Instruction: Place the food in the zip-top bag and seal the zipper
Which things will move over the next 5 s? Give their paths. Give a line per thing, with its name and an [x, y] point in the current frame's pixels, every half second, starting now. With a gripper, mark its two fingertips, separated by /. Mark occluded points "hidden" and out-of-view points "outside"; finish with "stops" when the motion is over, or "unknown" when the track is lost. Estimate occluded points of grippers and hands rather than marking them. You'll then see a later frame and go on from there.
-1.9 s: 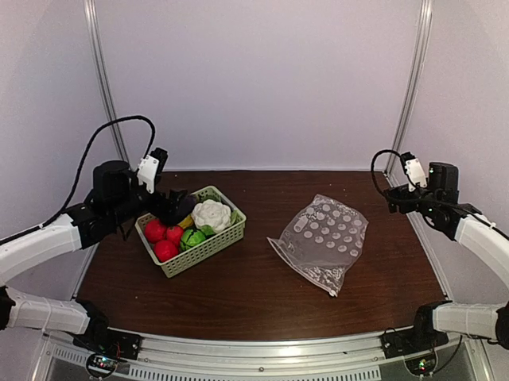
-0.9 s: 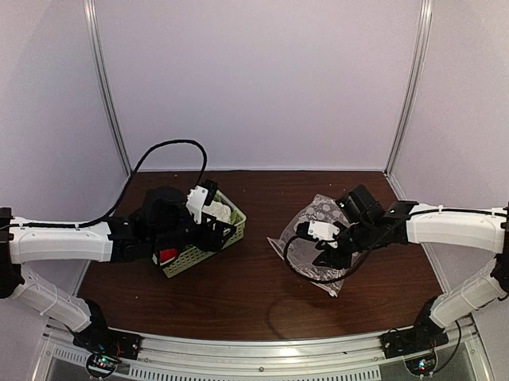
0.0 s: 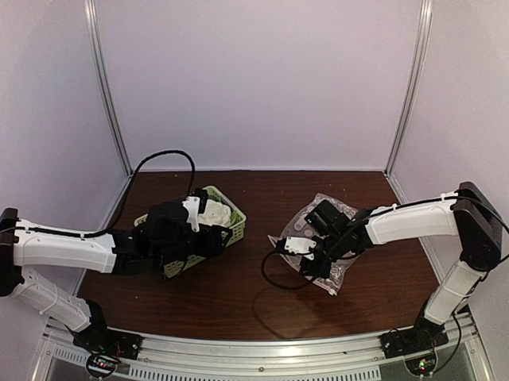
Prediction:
clear dotted zip-top bag: [323, 241] [322, 240] [320, 227] [315, 208] [315, 203] [316, 199] [315, 200] [315, 196] [314, 201] stops
robot's left gripper: [211, 229]/[231, 231] [211, 230]/[230, 232] [220, 235]/[240, 235] [271, 220]/[293, 215] [287, 217]/[306, 210] [298, 212]/[306, 208] [296, 217]/[296, 217] [303, 214]/[303, 214] [305, 213]/[305, 213] stops
robot's right gripper: [300, 275]/[302, 267] [299, 273]/[301, 267] [304, 248]/[304, 248] [309, 215]/[309, 215] [310, 205]/[310, 205] [314, 201]/[314, 201] [320, 198]/[320, 198] [326, 191]/[327, 190] [309, 207]/[318, 198] [303, 213]/[314, 201] [305, 201]/[315, 193]

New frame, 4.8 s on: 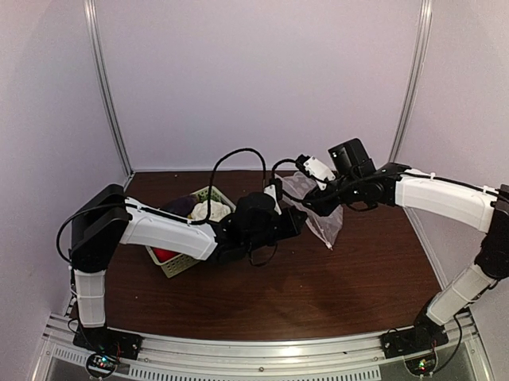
clear dotted zip-top bag: [313, 204] [314, 206] [316, 205] [318, 204] [319, 201] [319, 199] [322, 193] [328, 200] [333, 204] [337, 200] [340, 197]
robot's left gripper: [306, 215]/[306, 215] [306, 217]/[307, 217] [287, 225]/[287, 225] [290, 223]/[295, 222] [302, 203]/[305, 202] [310, 201]/[312, 200] [299, 210]/[301, 209] [314, 194]/[315, 193] [307, 208]/[310, 206] [289, 192]/[301, 186] [207, 191]/[239, 194]
robot's right gripper: [303, 203]/[313, 194] [307, 202]/[313, 197] [320, 189]/[320, 189] [325, 191]/[325, 190] [320, 196]/[320, 196] [318, 194]/[319, 194] [318, 189]/[318, 189] [313, 196]/[313, 196] [325, 188]/[325, 187] [335, 185]/[335, 185] [336, 188]/[337, 188]

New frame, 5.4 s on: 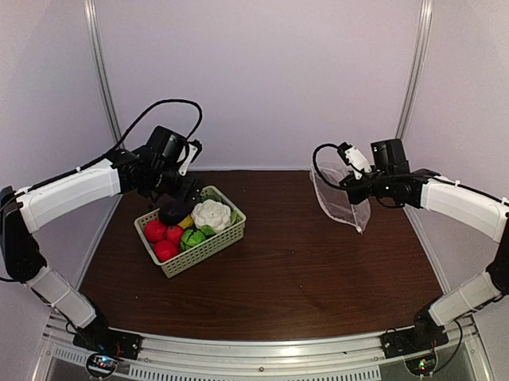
clear dotted zip-top bag: [340, 195] [339, 197] [339, 197] [339, 197] [337, 194] [328, 182] [321, 189] [318, 196] [321, 200] [326, 199] [322, 193]
purple eggplant: [179, 209] [179, 209] [177, 206] [179, 188] [204, 160] [252, 187] [288, 205] [299, 203] [303, 197] [305, 192] [315, 196]
robot's left gripper: [172, 176]/[200, 191] [164, 196]/[184, 214] [164, 204]/[181, 219] [159, 184]/[178, 196] [195, 163]/[213, 168] [243, 197]/[259, 196] [287, 217]/[298, 208] [300, 222]/[307, 204] [304, 208]/[306, 185] [306, 202]/[312, 179] [302, 194]/[316, 169]
robot's right gripper: [341, 184]/[342, 184] [341, 187]/[341, 187] [341, 187]/[341, 187] [341, 187]/[341, 187] [341, 185]/[341, 185] [333, 169]/[334, 169] [320, 178]/[320, 178] [317, 180]/[317, 180] [316, 189]/[316, 189] [307, 187]/[307, 187] [316, 176]/[316, 176]

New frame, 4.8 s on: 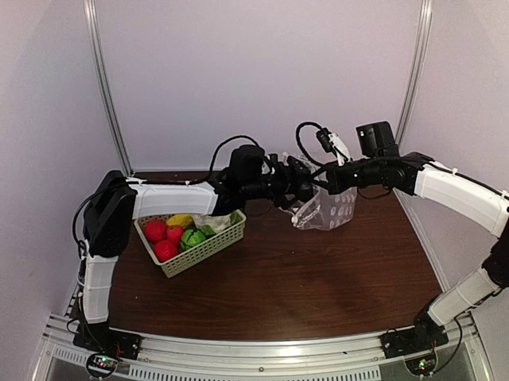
clear dotted zip-top bag: [321, 195] [324, 189] [328, 182] [328, 185] [330, 181] [330, 186] [330, 187] [331, 188] [331, 188] [330, 187] [317, 185]
purple eggplant: [306, 189] [335, 213] [340, 210] [333, 209] [332, 206] [334, 204] [334, 204] [334, 204] [334, 204] [334, 204] [326, 203]
white cauliflower: [213, 217] [213, 217] [213, 217] [213, 217] [213, 217] [213, 217] [217, 217] [221, 215] [222, 205] [224, 175] [268, 187]
robot's left gripper: [303, 194]/[315, 170] [306, 188]/[321, 164] [273, 166]/[298, 158] [185, 190]/[214, 193] [186, 210]/[210, 206] [192, 219]/[217, 213] [199, 221]/[221, 214] [203, 219]/[224, 212] [204, 210]/[218, 206] [202, 177]/[216, 174] [251, 183]/[263, 185]
robot's right gripper: [311, 179]/[311, 179] [321, 171]/[321, 171] [333, 165]/[333, 165] [338, 168]/[338, 168] [341, 162]/[342, 162] [341, 171]/[341, 171] [342, 171]/[342, 171] [342, 172]/[342, 172] [342, 173]/[342, 172] [340, 173]/[340, 173] [319, 171]/[320, 171]

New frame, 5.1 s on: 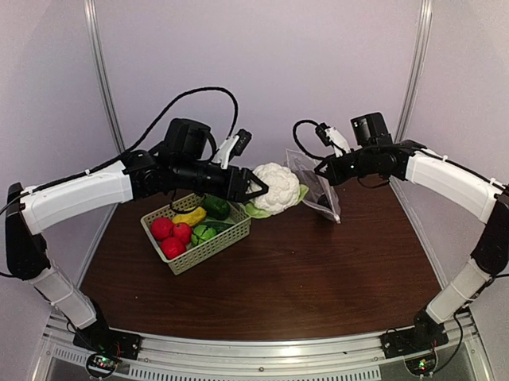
clear dotted zip-top bag: [315, 184] [311, 183] [309, 185] [311, 190] [315, 195] [313, 194] [314, 192] [315, 194] [322, 186] [321, 201] [318, 191]
purple eggplant: [324, 202] [321, 202] [321, 204] [322, 210] [324, 215] [322, 217] [323, 216] [326, 215] [333, 208] [331, 224] [328, 215]
white cauliflower: [275, 190] [289, 179] [290, 186] [288, 187] [288, 186] [287, 183] [290, 179] [293, 174] [300, 179] [300, 190] [301, 181]
robot's left gripper: [254, 187]/[267, 189] [267, 179]/[281, 178] [271, 186]/[285, 184] [265, 187]/[279, 185] [273, 187]/[286, 184] [272, 184]/[284, 181] [271, 179]/[289, 170] [282, 159]/[298, 147] [283, 181]/[298, 169] [298, 171]/[311, 160] [259, 169]/[275, 160]
robot's right gripper: [317, 171]/[317, 171] [308, 170]/[308, 170] [306, 171]/[306, 171] [301, 175]/[301, 175] [297, 176]/[297, 176] [296, 172]/[296, 172] [302, 167]/[302, 167] [305, 172]/[305, 172] [310, 158]/[310, 158] [309, 163]/[310, 163] [315, 151]/[315, 152]

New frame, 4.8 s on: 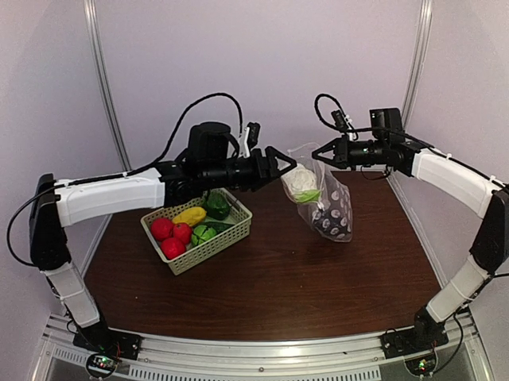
clear dotted zip-top bag: [320, 194] [318, 190] [321, 192] [325, 195] [327, 192] [306, 180] [305, 182] [310, 196] [316, 210] [317, 215] [317, 214]
purple eggplant: [330, 219] [329, 215] [332, 217] [335, 221] [332, 224] [301, 221] [300, 222] [314, 228] [329, 233] stops
white cauliflower: [301, 183] [301, 181] [302, 181] [305, 181] [310, 181] [298, 194] [300, 200] [309, 204] [319, 209] stops
robot's left gripper: [280, 173]/[296, 163] [266, 205]/[283, 200] [277, 200]/[291, 194] [286, 196]/[294, 191] [297, 187]/[297, 187] [285, 160]/[285, 160] [290, 155]/[290, 155] [278, 176]/[297, 173] [204, 196]/[226, 195] [188, 210]/[212, 212] [192, 232]/[214, 234]
robot's right gripper: [313, 155]/[314, 155] [314, 152]/[314, 152] [314, 155]/[314, 155] [314, 157]/[314, 157] [314, 158]/[314, 158] [323, 153]/[323, 153] [329, 143]/[329, 143] [339, 144]/[339, 144] [317, 178]/[317, 178] [312, 198]/[312, 198] [311, 197]/[311, 197]

